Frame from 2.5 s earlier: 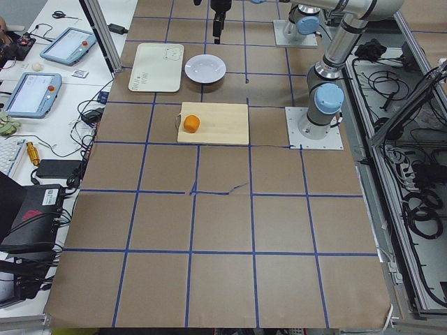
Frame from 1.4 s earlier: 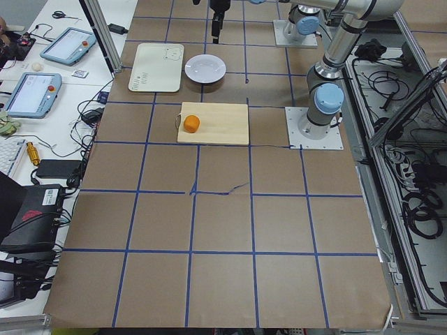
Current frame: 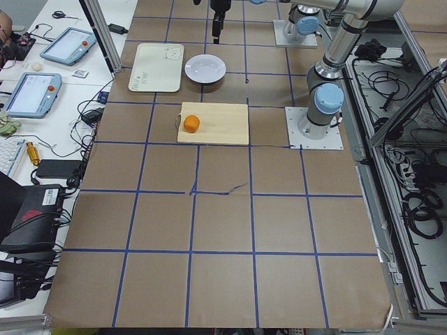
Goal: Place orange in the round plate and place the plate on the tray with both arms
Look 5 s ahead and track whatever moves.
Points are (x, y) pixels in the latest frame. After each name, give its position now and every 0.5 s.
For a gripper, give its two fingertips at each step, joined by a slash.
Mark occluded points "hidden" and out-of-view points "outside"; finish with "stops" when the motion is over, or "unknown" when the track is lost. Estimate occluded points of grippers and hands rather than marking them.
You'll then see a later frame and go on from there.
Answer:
orange: (191, 124) (191, 124) (191, 124) (191, 124) (193, 116) (196, 98) (199, 80) (204, 73) (207, 68) stops
right gripper: (217, 44)/(217, 39) (204, 68)/(205, 61) (191, 91)/(194, 83) (185, 115)/(189, 105) (188, 122)/(192, 112) (192, 104)/(196, 95) (197, 86)/(199, 77) (202, 79)/(204, 70) (208, 71)/(209, 63) (214, 59)/(215, 52) (220, 47)/(220, 41)

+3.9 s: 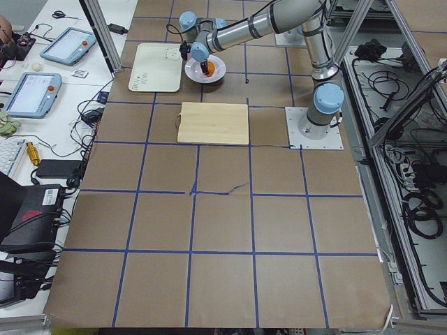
orange: (207, 68) (207, 68) (207, 68) (207, 68) (207, 68) (207, 68) (207, 68) (205, 68) (204, 67) (191, 66) (174, 65)
white round plate: (205, 68) (205, 68) (205, 68) (205, 68) (205, 68) (205, 68) (205, 68) (203, 67) (202, 66) (190, 65) (175, 64)
left gripper: outside outside outside (204, 41)/(205, 37) (206, 51)/(206, 47) (207, 59)/(207, 55) (207, 60)/(207, 58) (205, 59)/(205, 57) (204, 58)/(204, 56) (194, 57)/(194, 55) (180, 56)/(180, 54)
right gripper: (206, 74)/(208, 66) (212, 62)/(213, 55) (218, 50)/(219, 44) (222, 42)/(222, 37) (217, 47)/(217, 40) stops

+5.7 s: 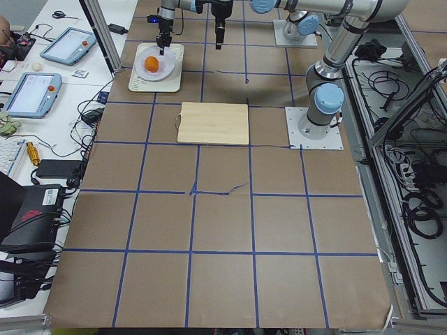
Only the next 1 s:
left gripper: (161, 55)/(162, 52) (161, 46)/(162, 43) (161, 36)/(163, 33)

